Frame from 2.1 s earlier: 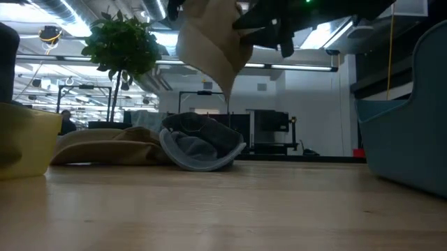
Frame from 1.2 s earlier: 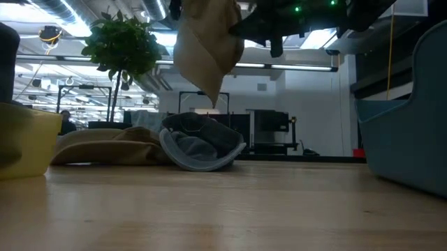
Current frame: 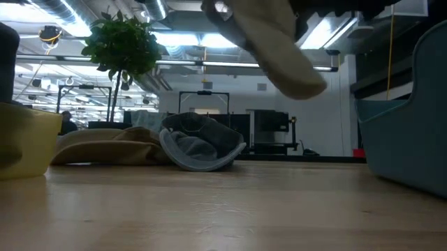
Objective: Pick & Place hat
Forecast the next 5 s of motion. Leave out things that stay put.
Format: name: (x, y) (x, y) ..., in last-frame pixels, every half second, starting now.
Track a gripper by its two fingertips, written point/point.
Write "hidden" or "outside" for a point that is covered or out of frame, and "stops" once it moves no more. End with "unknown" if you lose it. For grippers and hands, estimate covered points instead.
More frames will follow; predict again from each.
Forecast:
tan baseball cap: (267, 33) (264, 40) (270, 40) (274, 46) (277, 50) (279, 54) (279, 54) (275, 49) (270, 47) (253, 52) (235, 58)
robot's left gripper: outside outside outside outside outside outside/(250, 3) outside/(251, 4) outside/(252, 2) outside/(267, 11) outside/(275, 0) (240, 23)/(240, 23)
robot's right gripper: outside (271, 1)/(271, 1) outside (274, 4)/(273, 5) (281, 14)/(280, 14) (283, 15)/(283, 16) (285, 12)/(284, 12) (285, 7)/(285, 8) (283, 2)/(283, 3) (279, 8)/(277, 12) (270, 33)/(265, 51)

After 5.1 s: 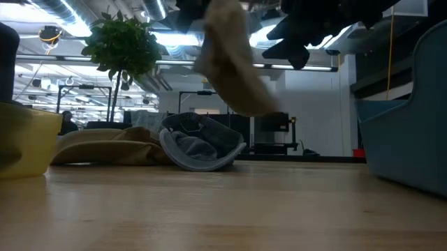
tan baseball cap: (232, 59) (242, 46) (212, 59) (221, 64) (226, 67) (241, 63) (286, 49) (352, 39) (409, 29) (414, 33) (391, 47)
robot's left gripper: (236, 17)/(236, 17) (226, 10)/(226, 11) (221, 21)/(221, 22) (228, 25)/(228, 26) (228, 25)/(229, 26) (233, 17)/(234, 21) (223, 4)/(222, 5) outside outside outside outside
robot's right gripper: (268, 36)/(264, 54) outside/(266, 12) outside/(238, 5) (227, 12)/(235, 21) (233, 24)/(237, 26) (245, 30)/(246, 30) (283, 11)/(283, 11) outside outside outside (390, 4)/(389, 5)

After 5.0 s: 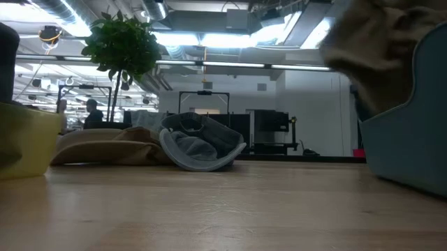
tan baseball cap: (391, 47) (402, 53) (411, 64) (412, 69) (414, 71) (415, 71) (416, 71) (419, 74) (424, 76) (429, 77) (433, 78)
robot's left gripper: outside outside outside outside outside outside outside outside outside outside (193, 7)/(192, 0)
robot's right gripper: (390, 4)/(389, 5) (423, 17)/(422, 18) outside outside outside outside (333, 1)/(326, 16) (368, 46)/(357, 65) outside (429, 72)/(411, 80) (319, 50)/(315, 53)

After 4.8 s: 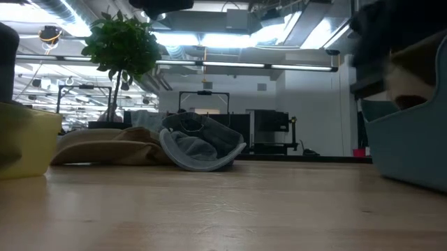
gray baseball cap: (203, 142) (203, 142) (203, 142) (203, 142) (203, 142) (203, 142) (203, 142) (206, 136) (216, 121) (249, 81) (275, 33)
robot's left gripper: (193, 4)/outside (192, 10)/(191, 4) (193, 21)/(192, 16) (197, 51)/(197, 52) (195, 56)/(194, 57) (195, 56)/(194, 58) (195, 55)/(194, 57) (195, 55)/(194, 57) (182, 18)/(181, 19) (167, 32)/(165, 34) (197, 18)/(192, 26)
robot's right gripper: (368, 62)/(358, 67) (270, 45)/(273, 49) (249, 84)/(256, 84) (226, 114)/(230, 114) (225, 116)/(234, 117) (225, 118)/(234, 120) (214, 128)/(223, 126) (218, 127)/(219, 127) (227, 97)/(227, 97) (252, 39)/(252, 39) outside

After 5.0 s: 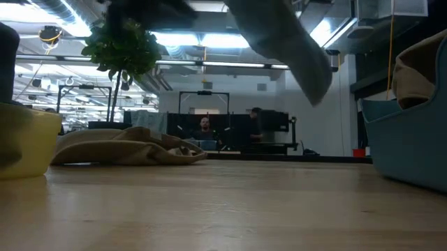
gray baseball cap: (275, 33) (271, 53) (267, 54) (264, 58) (259, 62) (281, 54) (273, 43) (266, 35) (275, 36) (263, 39) (267, 39)
robot's left gripper: (197, 18)/(192, 26) (222, 2)/(217, 21) outside/(223, 12) outside/(230, 8) (230, 2)/(224, 28) (217, 20)/(209, 44) outside/(221, 22) outside/(227, 2) outside outside/(228, 12) outside/(225, 16)

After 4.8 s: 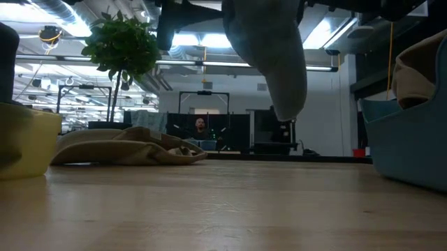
gray baseball cap: (267, 38) (267, 42) (262, 49) (257, 57) (253, 64) (236, 67) (219, 71) (203, 74) (202, 60) (201, 46) (201, 38)
robot's left gripper: outside/(224, 13) outside/(232, 15) outside/(240, 8) outside (232, 37)/(231, 39) (200, 24)/(199, 25) (188, 38)/(188, 37) (194, 26)/(194, 25) (190, 17)/(190, 16) outside outside
robot's right gripper: outside outside outside outside (261, 6)/(260, 15) (265, 13)/(266, 22) (230, 4)/(230, 10) (212, 19)/(216, 24) (217, 27)/(217, 27) (224, 4)/(224, 4) (228, 15)/(228, 15)

